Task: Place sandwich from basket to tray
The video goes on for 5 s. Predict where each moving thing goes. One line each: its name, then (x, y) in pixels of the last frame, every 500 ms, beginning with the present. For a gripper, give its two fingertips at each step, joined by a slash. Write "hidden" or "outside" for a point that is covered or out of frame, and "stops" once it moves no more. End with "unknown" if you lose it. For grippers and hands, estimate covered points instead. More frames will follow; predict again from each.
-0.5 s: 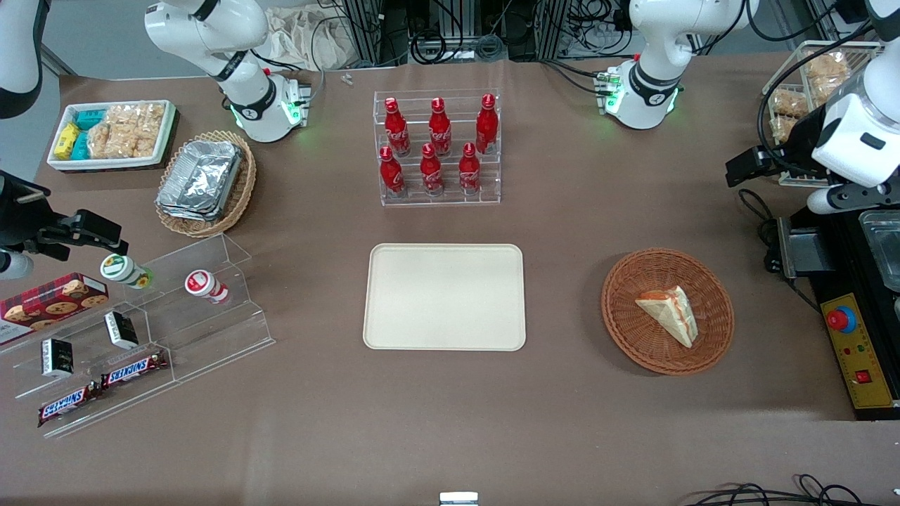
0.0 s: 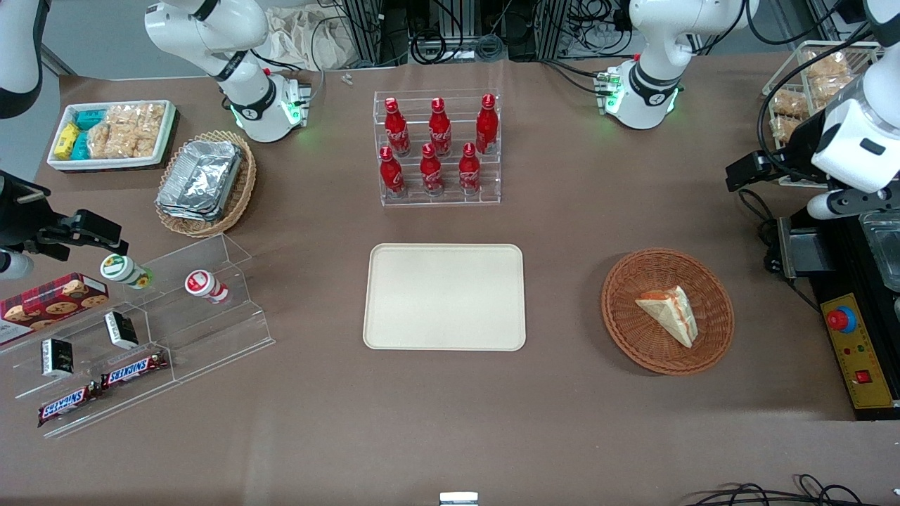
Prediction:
triangular sandwich: (671, 312) (671, 312) (671, 312) (671, 312) (665, 304) (644, 277) (581, 269) (519, 282) (510, 297) stops
gripper: (731, 195)/(787, 185) (720, 228)/(768, 210) (687, 300)/(712, 268) (672, 316)/(689, 285) (670, 314)/(676, 302) (679, 276)/(685, 271) (568, 244)/(577, 242) (514, 266)/(522, 266) (506, 289)/(518, 288) (490, 300)/(529, 295) (558, 311)/(604, 295)

